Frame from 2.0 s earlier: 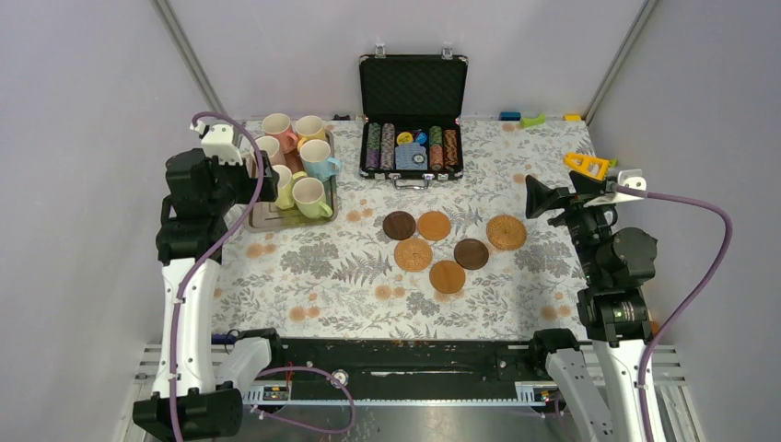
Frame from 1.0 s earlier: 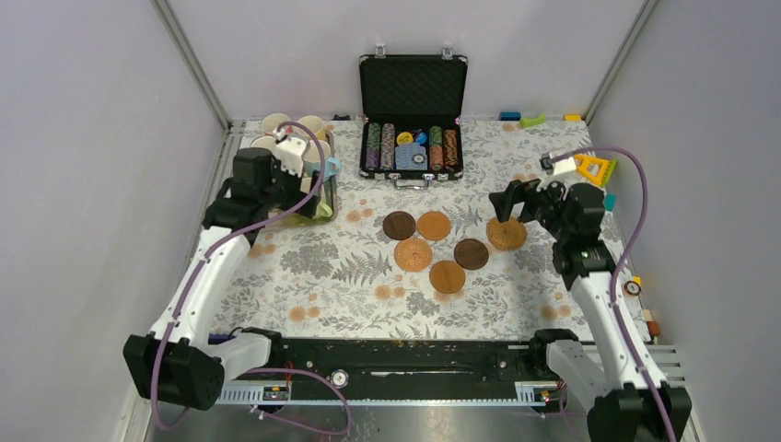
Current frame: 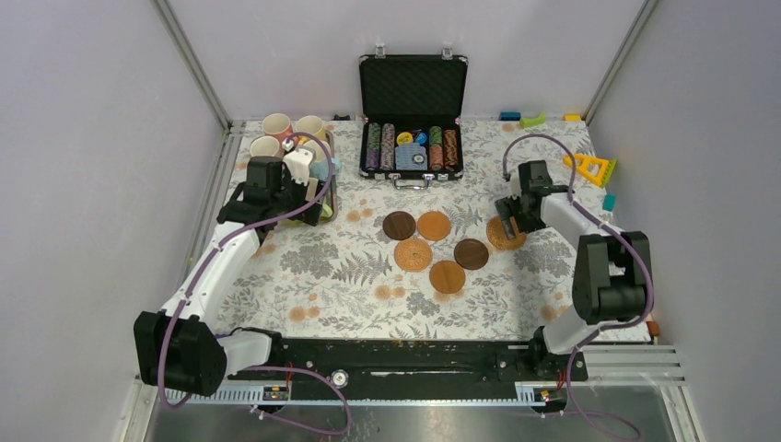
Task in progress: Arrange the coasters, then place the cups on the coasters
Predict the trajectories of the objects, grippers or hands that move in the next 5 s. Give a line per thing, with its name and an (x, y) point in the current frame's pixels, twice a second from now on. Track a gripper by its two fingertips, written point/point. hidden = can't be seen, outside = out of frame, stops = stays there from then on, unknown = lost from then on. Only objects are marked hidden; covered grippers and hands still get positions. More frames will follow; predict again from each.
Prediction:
woven tan coaster: (506, 232) (512, 225) (526, 203) stops
dark brown wooden coaster: (471, 254) (471, 254) (471, 254) (471, 254) (469, 241) (466, 219) hidden (467, 219) stops
woven tan coaster: (412, 254) (412, 254) (412, 254) (412, 254) (412, 254) (412, 254) (412, 254) (413, 254) (423, 253) (470, 254) (513, 256)
light orange wooden coaster: (447, 277) (447, 277) (447, 277) (447, 277) (447, 277) (447, 277) (447, 277) (447, 277) (448, 278) (460, 288) (471, 295)
robot's right gripper: (513, 235)/(543, 225) (522, 229)/(549, 211) (532, 204)/(560, 185) (464, 240)/(481, 211) (466, 229)/(480, 201) (475, 204)/(487, 176) (441, 198)/(457, 166) (419, 247)/(428, 216) (427, 249)/(431, 217) (470, 258)/(474, 225) (521, 252)/(531, 221)

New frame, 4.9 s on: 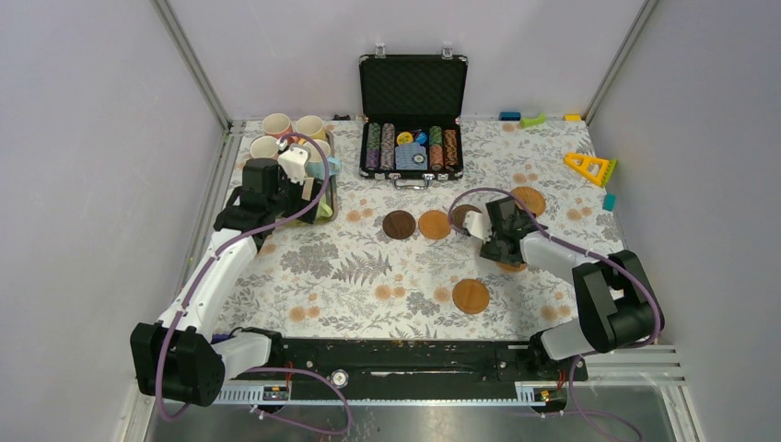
woven tan coaster: (526, 203) hidden hidden hidden hidden (525, 221) stops
woven tan coaster: (511, 255) (524, 258) (526, 259) (526, 259) (526, 259) (526, 259) (526, 259) (527, 269) (526, 271) hidden hidden
robot's left gripper: (282, 192)/(317, 204) (282, 192)/(316, 204) (281, 192)/(315, 204) (280, 192)/(315, 203) (280, 192)/(315, 203) (280, 192)/(315, 203) (280, 192)/(315, 203) (279, 192)/(315, 203) (278, 192)/(314, 202) (261, 189)/(298, 195) (256, 190)/(294, 194)
robot's right gripper: (517, 252)/(527, 221) (527, 247)/(541, 215) (501, 198)/(521, 170) (527, 200)/(544, 174) (525, 220)/(540, 192) (526, 210)/(547, 182) (525, 260)/(539, 230) (526, 272)/(537, 240) (468, 223)/(482, 190) (415, 202)/(429, 173) (400, 226)/(408, 196)

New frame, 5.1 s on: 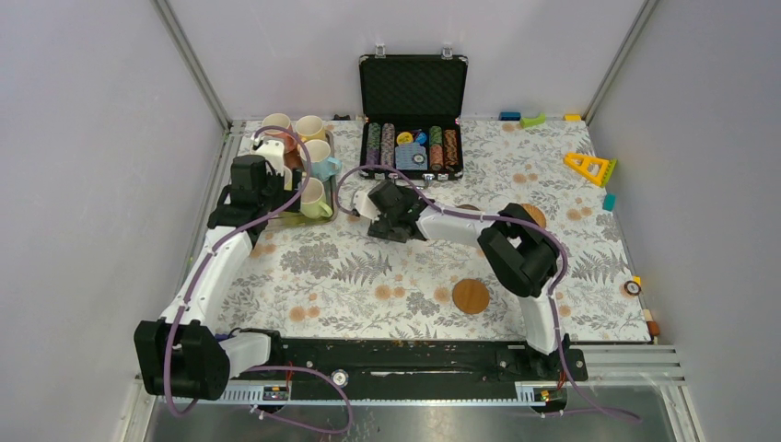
dark brown wooden coaster: hidden hidden (441, 265) (466, 263) (475, 261) stops
light orange wooden coaster: hidden hidden (433, 225) (433, 225) (433, 225) (433, 225) (426, 218) (414, 212) (410, 212) hidden (405, 221)
robot's right gripper: (400, 228)/(408, 197) (426, 260)/(428, 227) (452, 262)/(454, 229) (482, 256)/(485, 224) (479, 245)/(485, 212) (439, 214)/(447, 183) (425, 208)/(431, 178) (410, 202)/(415, 172) (404, 214)/(409, 183) (402, 228)/(407, 196) (429, 213)/(436, 179)

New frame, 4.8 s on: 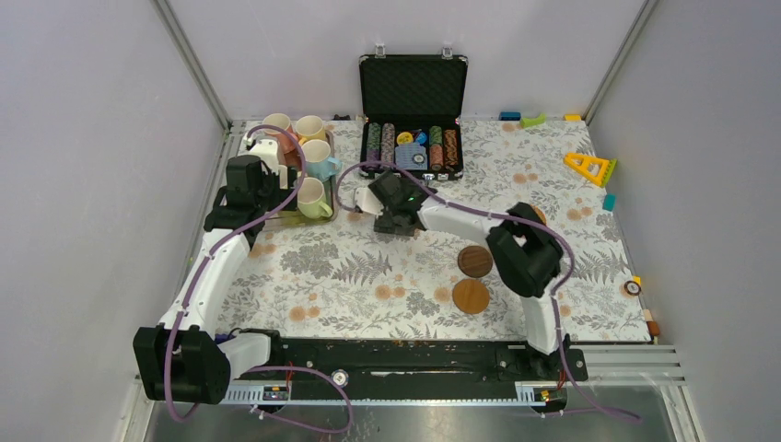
light orange wooden coaster: (471, 295) (471, 295) (471, 295) (471, 295) (471, 295) (471, 295) (471, 295) (469, 295) (455, 295) (420, 279) (409, 269)
robot's right gripper: (409, 220)/(413, 188) (466, 259)/(470, 223) (467, 276)/(469, 241) (466, 288)/(463, 253) (451, 286)/(448, 252) (437, 283)/(435, 249) (442, 275)/(440, 240) (465, 287)/(460, 252) (450, 291)/(444, 257) (410, 268)/(408, 235) (398, 256)/(398, 223)

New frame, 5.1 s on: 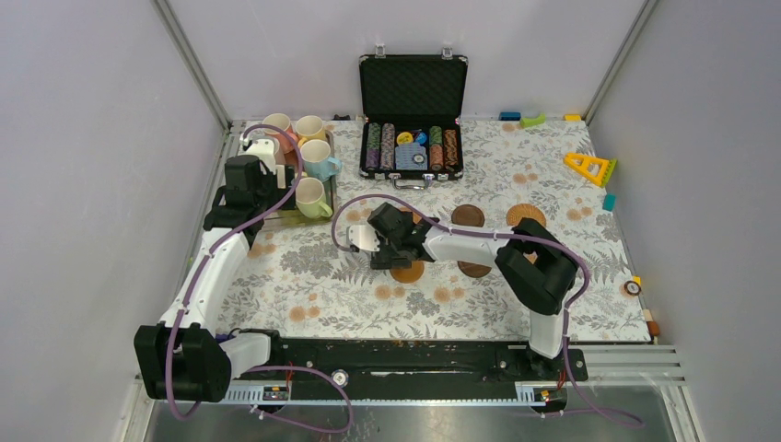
robot's left gripper: (251, 191)/(289, 192) (251, 191)/(289, 192) (251, 191)/(289, 192) (251, 191)/(289, 192) (251, 191)/(289, 192) (250, 191)/(288, 192) (244, 192)/(283, 192) (242, 191)/(281, 190) (242, 191)/(281, 190) (242, 191)/(281, 190) (248, 173)/(286, 173)
robot's right gripper: (399, 255)/(399, 222) (436, 239)/(442, 205) (469, 259)/(474, 226) (464, 261)/(469, 228) (459, 264)/(465, 231) (468, 251)/(477, 217) (500, 268)/(511, 235) (511, 275)/(524, 242) (519, 272)/(532, 241) (527, 264)/(540, 234) (497, 214)/(523, 185)

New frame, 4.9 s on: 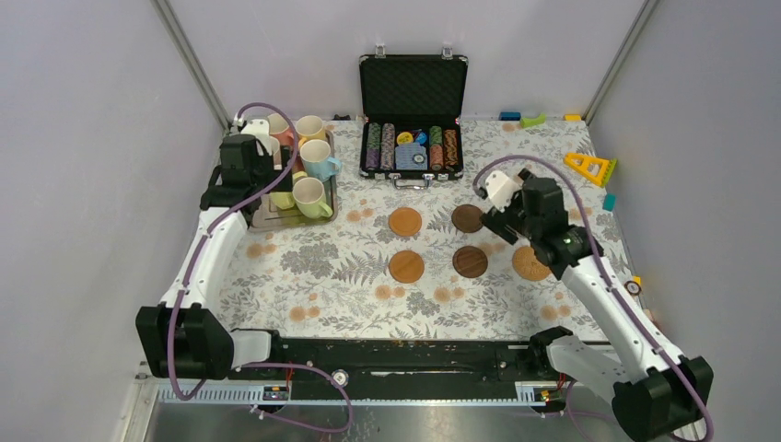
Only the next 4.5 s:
light green mug: (311, 198) (311, 198) (311, 198) (311, 198) (311, 198) (310, 188) (377, 165) (482, 193) (523, 202) (529, 208)
robot's left gripper: (246, 175)/(285, 175) (234, 180)/(270, 174) (222, 209)/(257, 202) (221, 206)/(257, 199) (221, 206)/(256, 199) (218, 204)/(254, 196) (216, 203)/(253, 196) (223, 202)/(258, 195) stops
robot's right gripper: (505, 220)/(531, 191) (371, 181)/(393, 154) (319, 197)/(340, 176) (316, 215)/(334, 194) (322, 203)/(323, 202) (324, 201)/(325, 200) (364, 161)/(365, 160) (498, 211)/(499, 210) (533, 214)/(534, 214) (538, 219)/(539, 218)

